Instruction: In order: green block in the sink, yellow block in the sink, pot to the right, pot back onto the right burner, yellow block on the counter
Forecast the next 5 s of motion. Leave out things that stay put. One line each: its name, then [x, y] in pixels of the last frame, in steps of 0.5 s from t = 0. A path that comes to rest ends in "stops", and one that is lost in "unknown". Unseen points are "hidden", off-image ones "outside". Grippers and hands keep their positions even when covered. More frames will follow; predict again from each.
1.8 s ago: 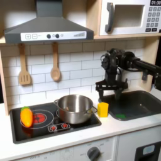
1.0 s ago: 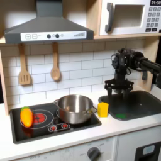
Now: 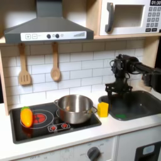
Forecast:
gripper: [117, 98] [124, 107] [126, 112] [126, 115] [129, 116] [128, 119] [127, 119] [124, 120] [124, 120] [122, 119] [120, 116]

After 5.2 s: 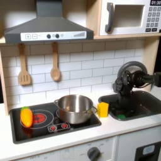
green block: [121, 117] [121, 117] [123, 117] [124, 117] stops
gripper: [119, 116] [119, 118] [120, 118] [125, 120] [129, 119] [128, 119] [127, 119] [127, 114] [130, 107] [128, 105] [127, 106]

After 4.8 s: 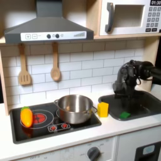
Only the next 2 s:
gripper: [127, 105] [127, 106] [126, 101] [120, 94] [116, 97]

